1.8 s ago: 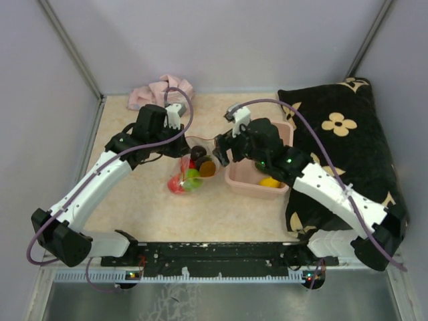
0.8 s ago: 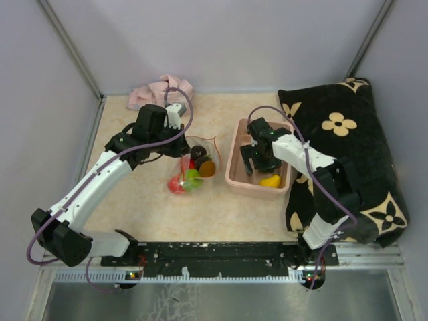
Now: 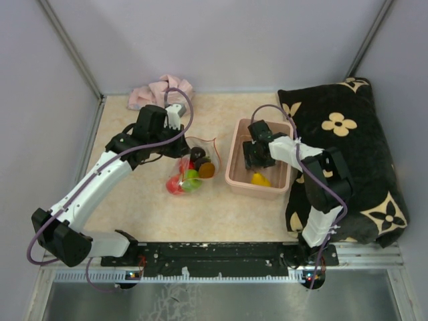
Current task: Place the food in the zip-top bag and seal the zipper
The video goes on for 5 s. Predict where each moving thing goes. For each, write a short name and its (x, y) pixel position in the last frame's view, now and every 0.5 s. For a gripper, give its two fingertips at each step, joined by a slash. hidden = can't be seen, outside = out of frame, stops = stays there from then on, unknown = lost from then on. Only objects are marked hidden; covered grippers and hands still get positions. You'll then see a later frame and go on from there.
yellow pear: (260, 180) (254, 178) (249, 177) (247, 177) stops
robot's right gripper: (249, 167)/(264, 166) (246, 158)/(263, 157) (244, 157)/(263, 155) (243, 159)/(260, 158) (245, 156)/(259, 155) (244, 154)/(260, 154) (247, 153)/(257, 153) (252, 152)/(258, 152) (251, 151)/(260, 151) (248, 151)/(263, 151) (249, 144)/(266, 138)

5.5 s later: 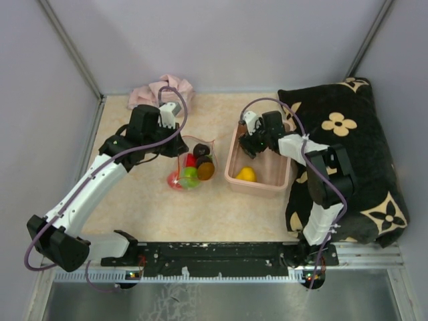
dark green avocado: (249, 144) (249, 144) (252, 144) (257, 142) (256, 137) (246, 134) (205, 152) (203, 152) (199, 151) (197, 151) (185, 162)
red apple: (177, 180) (176, 180) (175, 181) (175, 181) (176, 181) (177, 181) (177, 181) (176, 185) (177, 189) stops
dark purple round fruit: (201, 151) (200, 152) (199, 152) (200, 153) (201, 153) (202, 153) hidden hidden hidden hidden (195, 157)
robot's right gripper: (246, 152)/(258, 139) (245, 155)/(255, 142) (248, 154)/(258, 145) (252, 154)/(265, 148) (255, 146)/(270, 142) (239, 142)/(254, 134) (201, 164)/(213, 151) (193, 166)/(207, 159) (194, 159)/(209, 154) (190, 157)/(207, 151) (193, 157)/(211, 152)

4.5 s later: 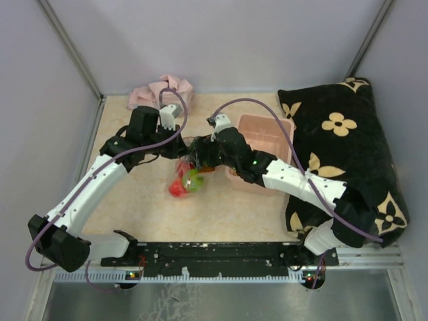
clear zip-top bag with orange zipper: (193, 165) (193, 167) (193, 168) (193, 168) (194, 166) (196, 163) (196, 160) (195, 159) (192, 164) (190, 162) (188, 156)
dark green avocado: (197, 150) (185, 162) (184, 164) (184, 165) (186, 164) (189, 163) (187, 166) (182, 169) (176, 170) (176, 168) (176, 158)
yellow pear: (246, 173) (246, 173) (246, 173) (246, 173) (246, 173) (246, 173) (246, 173) (246, 173) (246, 172) (244, 171) (242, 157)
pink plastic tub: (259, 154) (259, 154) (259, 154) (259, 154) (259, 154) (259, 154) (259, 154) (259, 154) (259, 154) (259, 154) (259, 145)
red apple: (178, 188) (176, 190) (176, 191) (177, 191) (183, 189) (190, 188) (193, 189) (189, 190) (175, 191) (176, 189) (173, 178)
light green apple: (193, 180) (192, 182) (192, 183) (192, 183) (196, 180) (201, 177) (202, 176) (199, 178) (191, 183) (191, 180) (188, 172)
brown kiwi: (208, 165) (207, 167) (206, 169) (206, 171) (204, 166) (201, 161) (203, 159) (204, 162) (201, 169) (200, 166) (198, 162)
dark purple round fruit: hidden (195, 157) (194, 157) (194, 157) (197, 155) (202, 151) (196, 152) (191, 153) (188, 156) (187, 154) (190, 146)
robot's left gripper: (190, 151)/(190, 151) (190, 152)/(190, 152) (189, 152)/(189, 152) (188, 151)/(188, 151) (187, 150)/(187, 150) (185, 150)/(185, 150) (183, 149)/(183, 149) (184, 150)/(184, 150) (184, 150)/(184, 150) (183, 148)/(183, 148) (179, 139)/(179, 139)
robot's right gripper: (190, 157)/(207, 151) (193, 157)/(211, 151) (211, 152)/(224, 148) (218, 160)/(221, 159) (211, 142)/(211, 141) (202, 147)/(202, 146) (221, 133)/(223, 133) (229, 140)/(240, 137) (252, 158)/(266, 155) (257, 177)/(272, 174) (248, 176)/(263, 174)

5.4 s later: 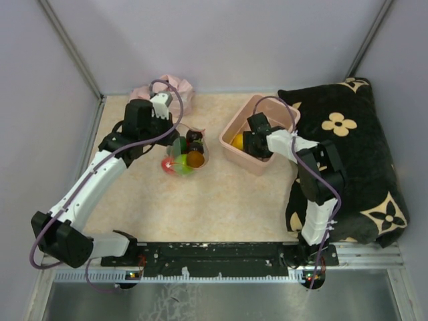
dark green avocado: (177, 146) (175, 147) (170, 149) (168, 148) (168, 147) (170, 147) (173, 149) (177, 151) (178, 153) stops
yellow pear: (240, 142) (241, 143) (239, 164) (239, 176) (240, 176) (241, 171) (234, 156) (211, 136) (200, 138) (199, 154) (199, 159)
pink plastic tub: (259, 134) (259, 136) (251, 152) (245, 161) stops
red apple: (170, 165) (171, 167) (168, 169) (166, 168) (165, 167) (165, 167) (167, 169) (170, 172) stops
brown kiwi: (195, 159) (196, 154) (194, 153) (192, 151) (190, 152) (191, 155) (193, 158) (195, 161) hidden hidden hidden
dark purple round fruit: (194, 137) (189, 134) (184, 135) (181, 135) (183, 134) (186, 135) (190, 139) (193, 144) hidden hidden hidden
robot's left gripper: (178, 134)/(178, 134) (176, 131)/(176, 131) (172, 129)/(172, 129) (171, 130)/(171, 130) (170, 129)/(170, 129) (172, 130)/(172, 130) (175, 132)/(175, 132) (178, 134)/(178, 134) (182, 138)/(182, 138) stops
robot's right gripper: (247, 157)/(262, 157) (245, 160)/(261, 160) (230, 183)/(246, 181) (233, 166)/(250, 161) (231, 176)/(247, 171) (232, 171)/(246, 167) (230, 150)/(246, 145) (199, 137)/(214, 125) (184, 141)/(198, 126) (183, 142)/(199, 125) (187, 145)/(204, 126)

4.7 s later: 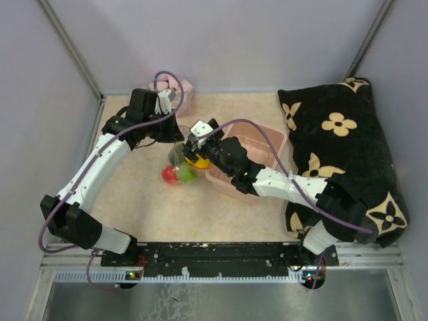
dark green avocado: (177, 155) (176, 155) (174, 155) (173, 156) (172, 156) (172, 157) (172, 157) (175, 158) (179, 161) stops
yellow pear: (199, 160) (199, 157) (199, 156) (198, 155) (198, 156) (198, 157) (197, 158) (195, 157) (190, 154) (186, 152) (187, 150)
red apple: (171, 175) (170, 175) (168, 176) (167, 176) (166, 177) (166, 177) (165, 177) (171, 178) (183, 180) stops
light green apple: (186, 172) (185, 171) (185, 171) (183, 172) (183, 172) (182, 173) (182, 174) (186, 172) (194, 169) stops
robot's left gripper: (183, 138)/(183, 138) (181, 137)/(181, 137) (180, 137)/(180, 137) (178, 137)/(178, 137) (178, 137)/(178, 137) (179, 138)/(179, 138) (179, 139)/(179, 139) (179, 140)/(179, 140) (177, 143)/(177, 143) (175, 144)/(175, 144) (179, 142)/(179, 142)
robot's right gripper: (183, 143)/(200, 125) (201, 136)/(219, 118) (231, 157)/(247, 148) (238, 175)/(254, 168) (222, 152)/(233, 150) (211, 157)/(217, 157) (205, 148)/(209, 148) (208, 155)/(210, 154) (203, 133)/(204, 133) (210, 132)/(211, 132) (210, 131)/(210, 131)

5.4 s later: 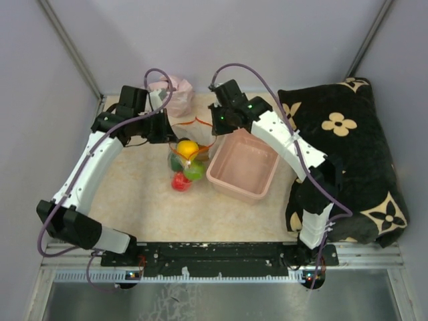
dark green avocado: (177, 161) (182, 159) (186, 157) (182, 157) (176, 158) (175, 159) (175, 159) (176, 161) stops
yellow pear: (187, 149) (188, 151) (189, 152) (187, 154) (183, 156) (183, 155) (183, 155) (182, 158) stops
red apple: (181, 181) (189, 178) (196, 176) (188, 178) (179, 181) (180, 181) (181, 181) (187, 182) (194, 183) stops
light green apple: (194, 170) (199, 166) (204, 162) (199, 165) (193, 169) (193, 169) (193, 168) (196, 168) stops
brown kiwi: (202, 152) (204, 147) (206, 143) (203, 147) (200, 151) (199, 150) (199, 149) hidden hidden hidden hidden
dark purple round fruit: (184, 144) (189, 142) (194, 140) hidden hidden hidden hidden hidden (181, 150) stops
robot's left gripper: (178, 141)/(178, 141) (180, 140)/(180, 140) (182, 146)/(182, 146) (180, 137)/(180, 137) (180, 138)/(180, 138) (180, 138)/(180, 138) (178, 139)/(178, 139) (166, 131)/(170, 129) (161, 107)/(174, 106) (174, 119)/(183, 118) (177, 120)/(177, 120)
robot's right gripper: (213, 134)/(213, 134) (219, 136)/(219, 136) (207, 128)/(215, 126) (203, 149)/(214, 141) (194, 166)/(202, 159) (185, 166)/(192, 161) (194, 159)/(194, 159) (196, 151)/(196, 150) (199, 154)/(200, 153) stops

